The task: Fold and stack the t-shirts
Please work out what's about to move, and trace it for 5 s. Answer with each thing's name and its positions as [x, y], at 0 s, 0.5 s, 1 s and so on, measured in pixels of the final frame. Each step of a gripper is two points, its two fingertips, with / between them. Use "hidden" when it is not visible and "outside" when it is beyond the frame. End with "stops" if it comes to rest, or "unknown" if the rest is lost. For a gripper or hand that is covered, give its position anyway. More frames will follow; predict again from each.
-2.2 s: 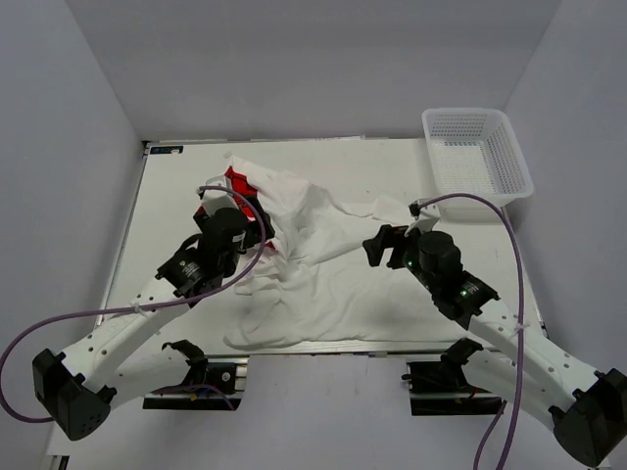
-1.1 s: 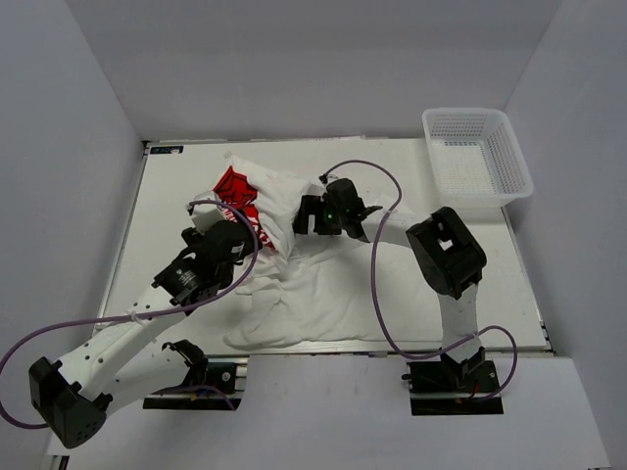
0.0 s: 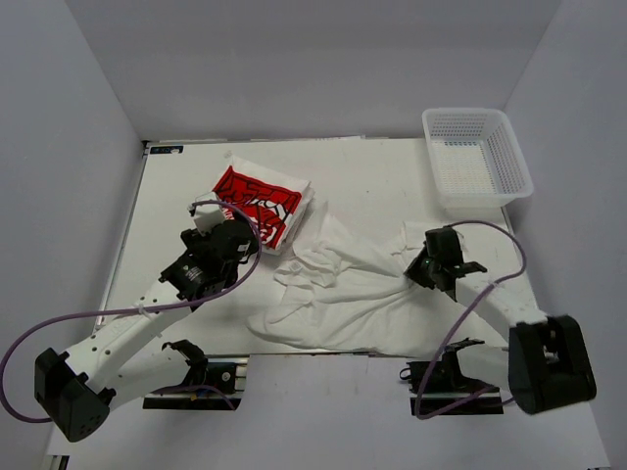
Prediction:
plain white t-shirt: [364, 294] [364, 294] [364, 294] [364, 294] [364, 294] [364, 294] [364, 294] [364, 291] [350, 276] [315, 250] [314, 246]
folded shirt stack with red print: [257, 204] [257, 204] [255, 202] [237, 188] [193, 162] [181, 151] stops
robot's left gripper: [213, 244]/[246, 231] [249, 222]/[283, 225] [272, 213]/[300, 227] [259, 198]/[282, 204] [213, 168]/[232, 172] [197, 152]/[222, 158] [238, 173]/[268, 175] [292, 256]/[311, 260] [262, 225]/[262, 225] [233, 191]/[261, 188] [195, 263]/[224, 246]
robot's right gripper: [406, 272]/[406, 272] [389, 246]/[415, 254] [373, 255]/[398, 260] [373, 257]/[398, 263] [366, 252]/[390, 257] [363, 249]/[386, 253] [377, 249]/[403, 255] [398, 260]/[426, 270] [397, 264]/[426, 270] [385, 267]/[414, 270] [350, 291]/[376, 282]

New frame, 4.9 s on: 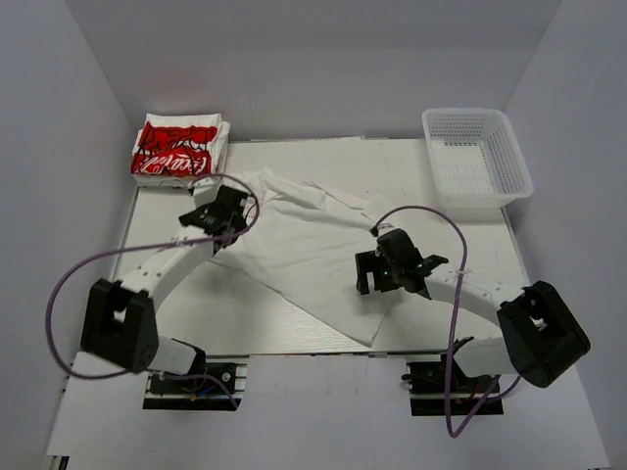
plain white t-shirt: [313, 248] [315, 242] [320, 241] [322, 241] [329, 240] [336, 238] [336, 238] [336, 238] [333, 240] [323, 246] [315, 252]
robot's left gripper: [201, 241]/[230, 227] [194, 276]/[220, 255] [202, 289]/[227, 269] [233, 259]/[233, 259] [259, 209]/[259, 209] [251, 216]/[279, 209] [258, 201]/[271, 198] [260, 198]/[260, 198] [242, 220]/[242, 220] [218, 300]/[225, 295] [215, 275]/[244, 258]
robot's right gripper: [357, 286]/[384, 280] [351, 278]/[379, 274] [378, 268]/[407, 269] [373, 264]/[402, 261] [376, 264]/[405, 261] [377, 263]/[406, 260] [379, 265]/[409, 264] [385, 296]/[415, 297] [384, 317]/[415, 321] [389, 318]/[420, 325] [382, 294]/[413, 297]

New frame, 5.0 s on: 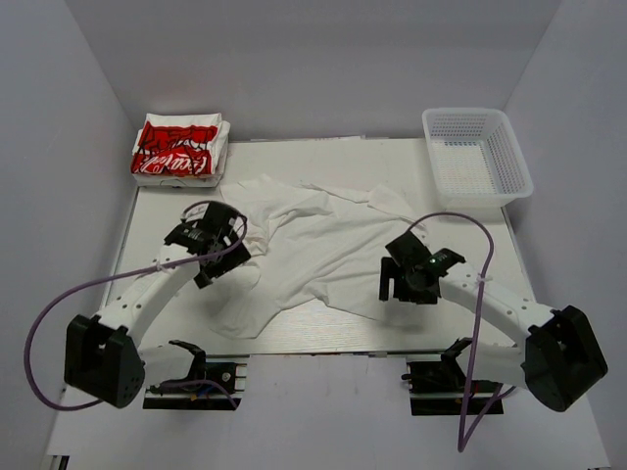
plain white t-shirt: [315, 252] [315, 255] [315, 253] [312, 247] [311, 234] [311, 234] [311, 234] [313, 231] [318, 225] stops
robot's left gripper: [212, 281]/[241, 263] [242, 226]/[271, 222] [239, 209]/[266, 203] [241, 188]/[264, 177] [258, 151]/[280, 146] [260, 148]/[284, 144] [290, 232]/[313, 229] [291, 249]/[315, 247] [291, 249]/[315, 248] [286, 254]/[311, 255] [261, 228]/[290, 224]
robot's right gripper: [384, 298]/[415, 301] [370, 283]/[400, 284] [366, 280]/[395, 280] [358, 269]/[386, 269] [360, 268]/[387, 267] [368, 259]/[397, 259] [356, 211]/[384, 215] [353, 196]/[379, 200] [374, 168]/[397, 175] [373, 164]/[398, 167] [343, 208]/[370, 206]

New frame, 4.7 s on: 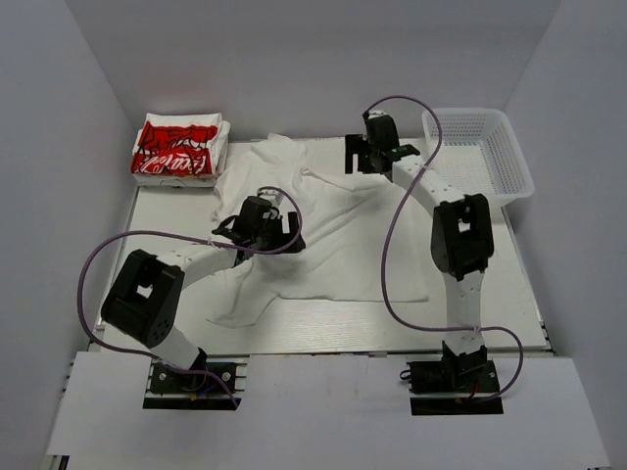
robot's left gripper: [277, 246]/[304, 245] [247, 235]/[276, 230] [217, 267]/[244, 256] [188, 292]/[212, 274] [187, 284]/[209, 260] [236, 228]/[262, 217] [243, 205]/[269, 196] [240, 201]/[267, 194] [242, 266]/[267, 252] [251, 310]/[263, 302] [252, 318]/[252, 318]
robot's right gripper: [349, 167]/[376, 166] [351, 249]/[378, 249] [359, 249]/[385, 253] [385, 243]/[410, 253] [392, 250]/[419, 259] [386, 239]/[413, 244] [380, 227]/[407, 231] [375, 218]/[403, 220] [394, 239]/[422, 248] [409, 252]/[436, 267] [429, 272]/[454, 289]

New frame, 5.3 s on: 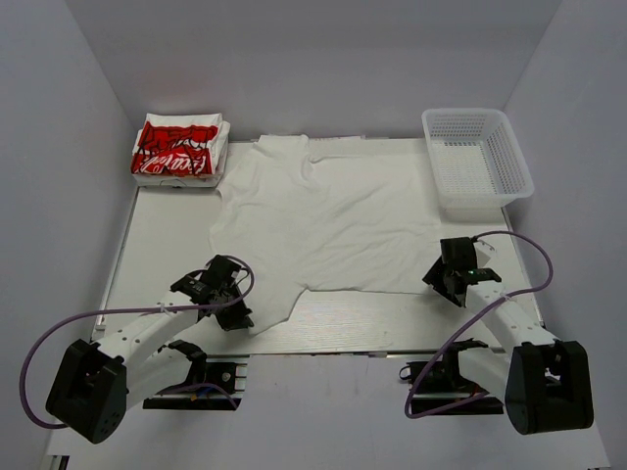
plain white t-shirt: [323, 223] [322, 226] [325, 221] [328, 209] [328, 200] [327, 198] [327, 198] [325, 201] [316, 245] stops
robot's left gripper: [252, 325]/[252, 325] [255, 330]/[255, 330] [272, 281]/[272, 281] [264, 215]/[264, 215] [249, 196]/[249, 196] [234, 201]/[256, 187] [229, 229]/[254, 213] [224, 258]/[249, 242] [214, 307]/[238, 286] [244, 278]/[266, 260] [253, 266]/[276, 249]
robot's right gripper: [432, 281]/[450, 294] [437, 290]/[437, 290] [429, 270]/[429, 270] [433, 227]/[433, 227] [432, 208]/[432, 208] [425, 194]/[435, 199] [393, 203]/[420, 212] [381, 232]/[407, 239] [381, 275]/[408, 282] [367, 264]/[392, 266] [358, 274]/[381, 275]

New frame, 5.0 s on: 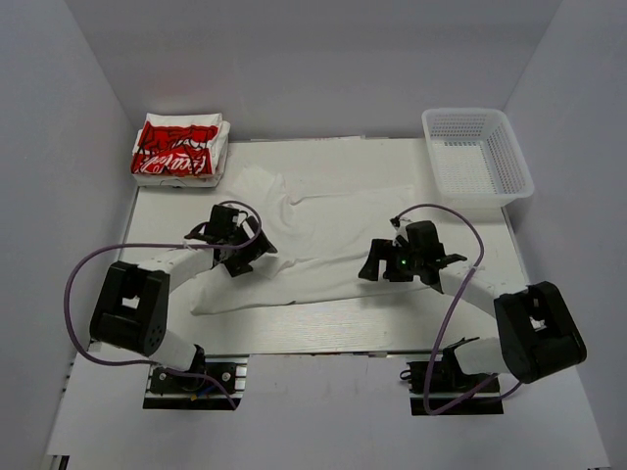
plain white t-shirt: [316, 245] [314, 243] [313, 242] [313, 242] [313, 242] [313, 242] [313, 242] [313, 242] [314, 244] [315, 250] [317, 260]
robot's left gripper: [253, 268]/[275, 251] [263, 224]/[284, 208] [265, 176]/[289, 166] [247, 158]/[273, 152] [237, 161]/[262, 157] [251, 160]/[251, 160] [250, 167]/[250, 167] [248, 168]/[248, 168] [246, 165]/[246, 165] [232, 195]/[232, 195] [220, 241]/[220, 241]
robot's right gripper: [359, 273]/[382, 274] [355, 273]/[376, 273] [368, 256]/[394, 258] [386, 220]/[415, 226] [386, 221]/[415, 226] [389, 208]/[417, 215] [389, 188]/[414, 196] [397, 192]/[405, 195] [406, 200]/[406, 200] [410, 198]/[410, 198] [418, 214]/[418, 214]

